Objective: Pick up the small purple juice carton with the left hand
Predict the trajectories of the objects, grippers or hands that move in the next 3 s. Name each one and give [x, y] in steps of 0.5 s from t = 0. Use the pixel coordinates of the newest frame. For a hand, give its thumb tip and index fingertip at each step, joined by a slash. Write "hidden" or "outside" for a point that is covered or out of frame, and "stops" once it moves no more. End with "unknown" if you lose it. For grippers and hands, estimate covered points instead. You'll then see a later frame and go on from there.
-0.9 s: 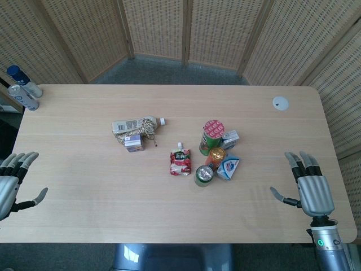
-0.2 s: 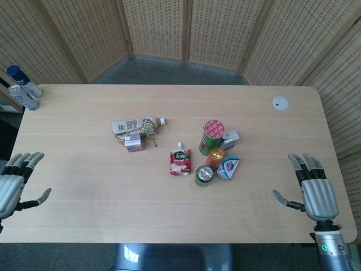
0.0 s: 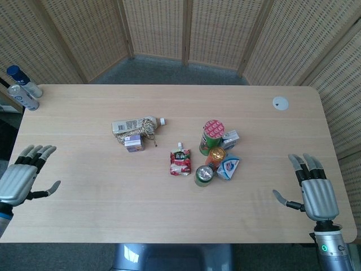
small purple juice carton: [134, 143] [134, 143] [134, 143] [133, 145] [133, 151] [127, 147] [117, 120]
speckled rope bundle: [137, 132] [137, 132] [137, 132] [137, 134] [137, 141] stops
left robot hand: [60, 181]/[55, 147] [102, 158]/[102, 129] [128, 152]/[131, 125] [135, 155]/[139, 131] [136, 156]/[139, 140] [132, 152]/[134, 134] [121, 128]/[125, 112]
right robot hand: [274, 190]/[289, 155] [283, 193]/[301, 159] [293, 192]/[314, 159] [297, 191]/[319, 159] [301, 192]/[324, 160] [298, 191]/[320, 159] [292, 195]/[312, 163]

